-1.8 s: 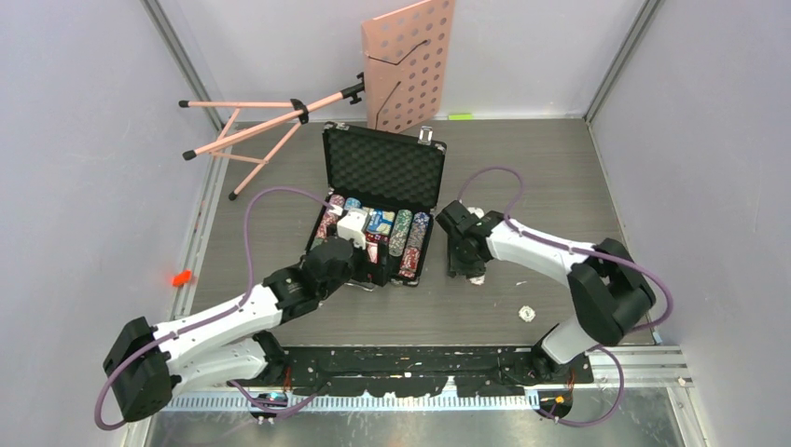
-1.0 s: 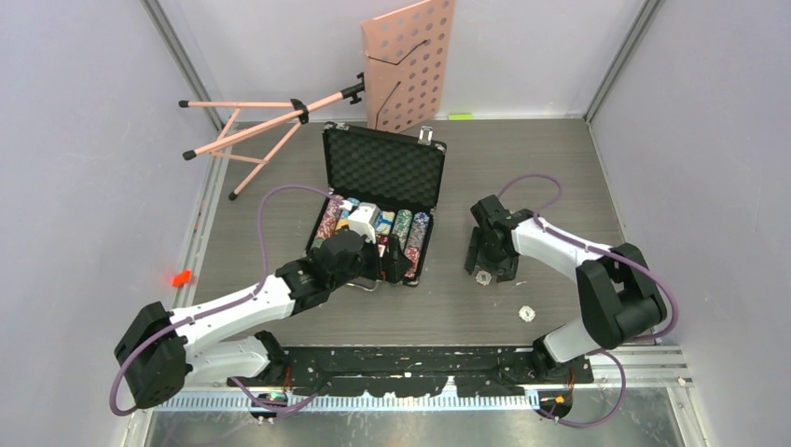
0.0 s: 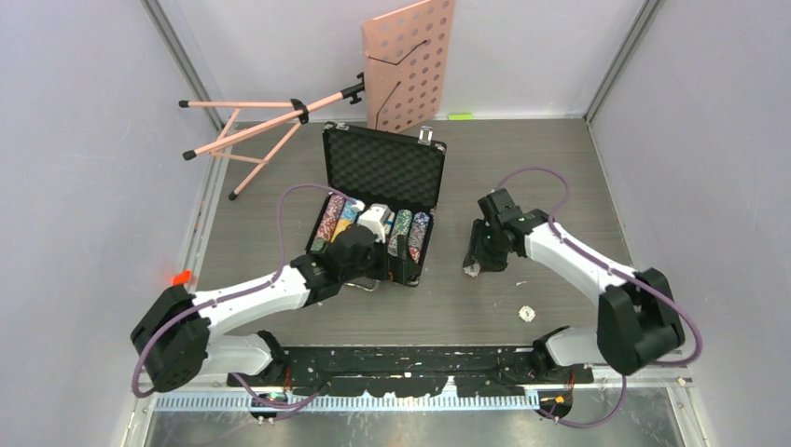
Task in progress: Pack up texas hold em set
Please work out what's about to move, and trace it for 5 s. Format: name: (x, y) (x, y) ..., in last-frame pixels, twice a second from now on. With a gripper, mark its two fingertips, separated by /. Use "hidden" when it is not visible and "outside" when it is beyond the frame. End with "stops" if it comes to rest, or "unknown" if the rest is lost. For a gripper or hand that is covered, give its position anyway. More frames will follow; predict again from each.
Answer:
white poker chip: (472, 268) (450, 265) (441, 269) (432, 283) (388, 348) (376, 363) (376, 363) hidden hidden hidden hidden
left gripper: (414, 273)/(395, 277) (441, 246)/(418, 251) (442, 250)/(425, 258) (442, 255)/(428, 261) (436, 260)/(425, 262) (407, 284)/(386, 285) (402, 356)/(384, 358) (416, 381)/(394, 383) (401, 377)/(380, 377) stops
right gripper: (466, 265)/(481, 269) (446, 263)/(459, 264) (437, 267)/(451, 269) (437, 269)/(450, 270) (442, 267)/(455, 270) (446, 265)/(468, 268) (456, 270)/(480, 274) (461, 275)/(485, 279) stops

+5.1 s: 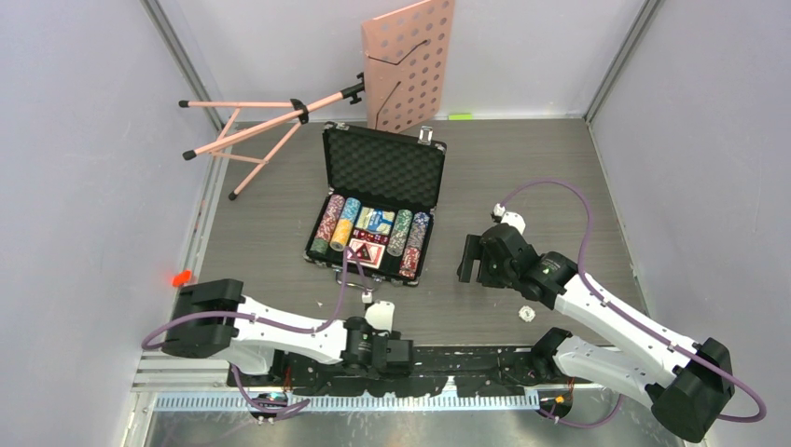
white poker chip: hidden hidden hidden hidden hidden hidden (401, 317) (408, 315) (410, 306) (410, 292) (410, 277)
left gripper: (403, 374)/(383, 374) (402, 374)/(383, 374) (412, 373)/(395, 373) (418, 370)/(403, 371) (407, 354)/(395, 357) (396, 338)/(388, 343) (403, 320)/(397, 329) (410, 319)/(404, 328) (404, 317)/(396, 327) (390, 314)/(379, 327) (376, 311)/(361, 327)
right gripper: (462, 280)/(487, 285) (461, 281)/(487, 285) (461, 282)/(486, 286) (459, 284)/(483, 287) (445, 288)/(467, 291) (431, 293)/(452, 295) (417, 302)/(434, 300) (410, 306)/(423, 304) (409, 302)/(419, 301) (408, 287)/(418, 288) (407, 272)/(417, 275)

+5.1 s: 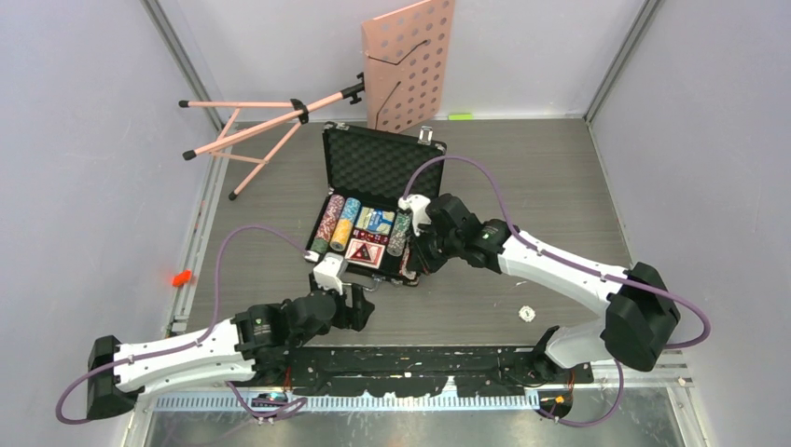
right gripper: (407, 268)/(417, 272) (404, 271)/(415, 276) (404, 266)/(415, 271) (403, 269)/(415, 274) (402, 272)/(414, 277) (402, 270)/(414, 276) (403, 268)/(415, 274) (404, 267)/(416, 273) (405, 265)/(417, 272) (401, 253)/(418, 269) (458, 266)/(489, 278)

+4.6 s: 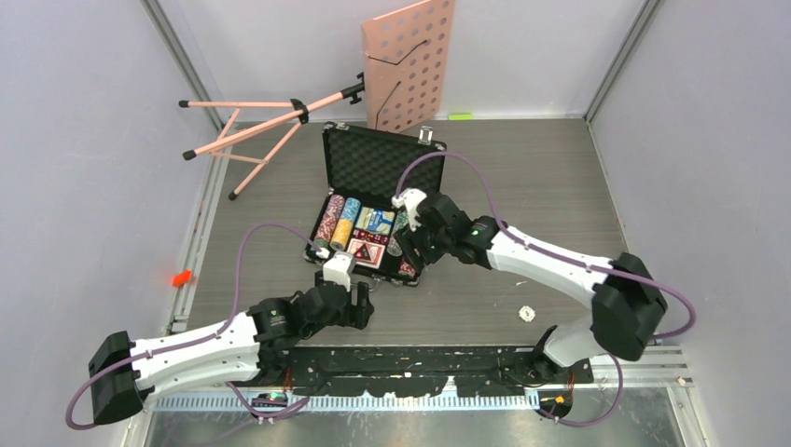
white poker chip: (526, 314) (526, 314) (526, 314) (526, 314) (524, 312) (514, 300) (506, 293) (505, 293) (504, 291) (502, 290) (484, 283)
left gripper: (372, 309)/(358, 326) (378, 311)/(363, 328) (385, 315)/(369, 331) (390, 317)/(372, 333) (391, 317)/(372, 333) (390, 316)/(372, 332) (388, 317)/(372, 333) (389, 316)/(372, 332) (388, 316)/(371, 333) (387, 316)/(370, 333) (417, 299)/(398, 316)
right gripper: (399, 248)/(418, 268) (481, 273)/(518, 283) (498, 283)/(531, 307) (508, 289)/(537, 320) (508, 291)/(531, 314) (496, 284)/(511, 296) (467, 263)/(490, 287) (498, 272)/(525, 306) (496, 276)/(518, 301) (494, 279)/(512, 298) (478, 273)/(493, 290)

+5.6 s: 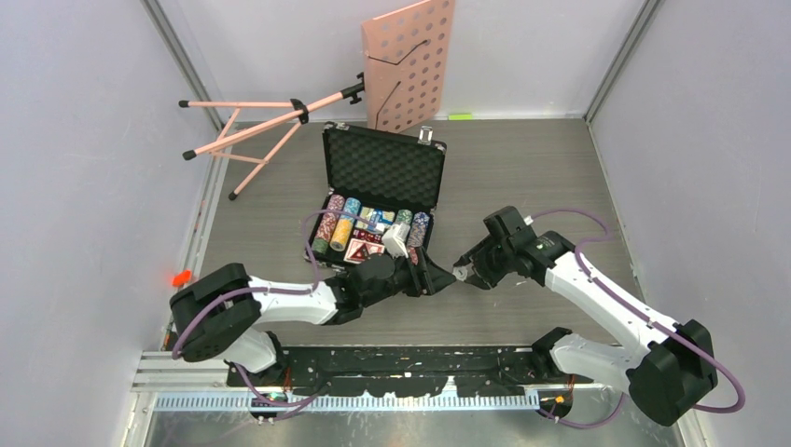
white poker chip: (461, 273) (452, 266) (443, 257) (448, 251) (449, 251) (449, 251) (449, 252) (454, 258) (454, 254) (441, 251) (437, 252)
left gripper: (455, 278)/(434, 293) (453, 275)/(435, 287) (450, 272)/(437, 279) (410, 269)/(398, 280) (382, 278)/(368, 293) (370, 281)/(358, 299) (369, 282)/(356, 299) (371, 284)/(358, 301) (408, 277)/(391, 292) (432, 260)/(413, 277) (413, 258)/(397, 278)
right gripper: (457, 265)/(470, 280) (451, 261)/(466, 282) (446, 257)/(464, 285) (463, 245)/(495, 278) (444, 241)/(475, 262) (437, 243)/(463, 259) (438, 245)/(459, 256) (445, 252)/(463, 261) (447, 248)/(462, 258) (442, 246)/(452, 257) (438, 242)/(462, 258)

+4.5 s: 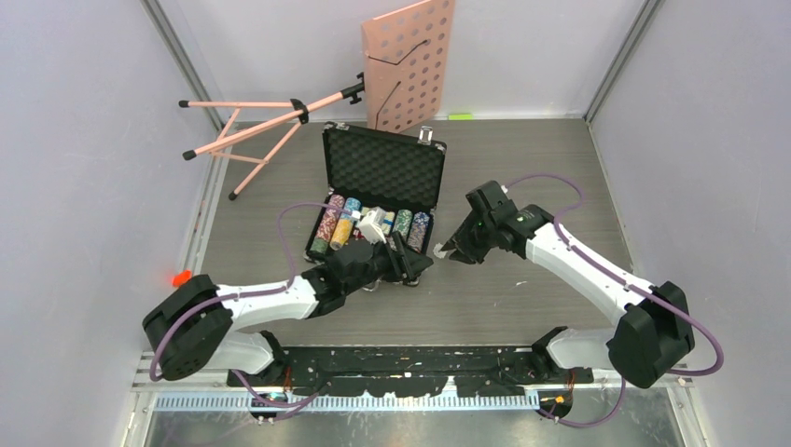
white poker chip: (441, 251) (437, 252) (437, 253) (436, 253) (436, 253) (443, 258) (460, 271) stops
left gripper: (433, 261)/(414, 277) (414, 258)/(398, 278) (385, 263)/(371, 285) (382, 267)/(368, 288) (380, 267)/(367, 288) (380, 267)/(367, 288) (381, 269)/(367, 289) (382, 270)/(368, 290) (383, 270)/(368, 291) (390, 271)/(374, 291) (405, 273)/(387, 290)
right gripper: (442, 246)/(451, 257) (438, 242)/(462, 258) (430, 246)/(456, 261) (428, 246)/(453, 260) (428, 246)/(451, 258) (434, 251)/(456, 262) (451, 265)/(471, 272) stops

